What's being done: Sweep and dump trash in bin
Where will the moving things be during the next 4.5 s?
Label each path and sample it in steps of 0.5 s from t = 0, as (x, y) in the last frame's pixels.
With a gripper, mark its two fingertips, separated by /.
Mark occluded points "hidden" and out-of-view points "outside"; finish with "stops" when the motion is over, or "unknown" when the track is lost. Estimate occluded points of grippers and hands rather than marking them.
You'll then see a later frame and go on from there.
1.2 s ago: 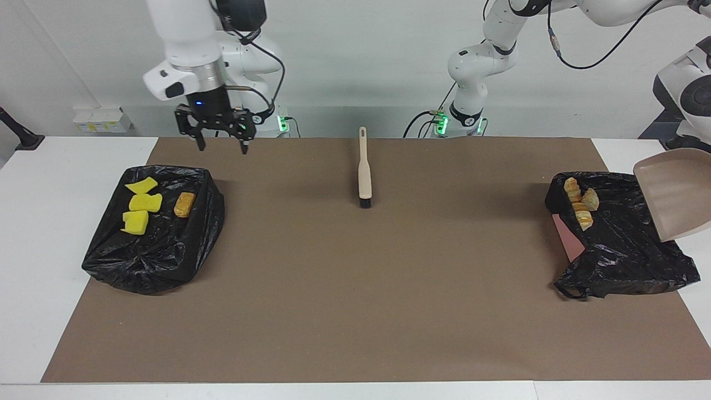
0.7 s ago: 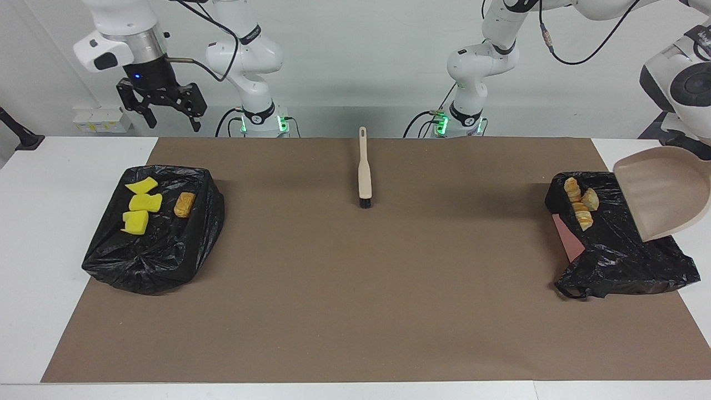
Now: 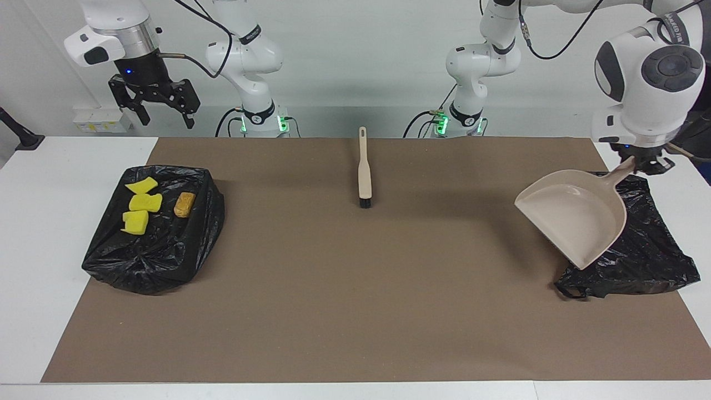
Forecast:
beige dustpan: (575, 214) (525, 224) (450, 228) (435, 234) (399, 273) (379, 277) stops
robot's left gripper: (596, 164)/(609, 171) (520, 166)/(533, 170) (458, 172)/(470, 174) (410, 195)/(421, 197) (384, 221)/(395, 222) (363, 228)/(389, 228) (405, 220)/(436, 217) (480, 210)/(513, 210) (527, 187)/(565, 189) (543, 156)/(582, 157)

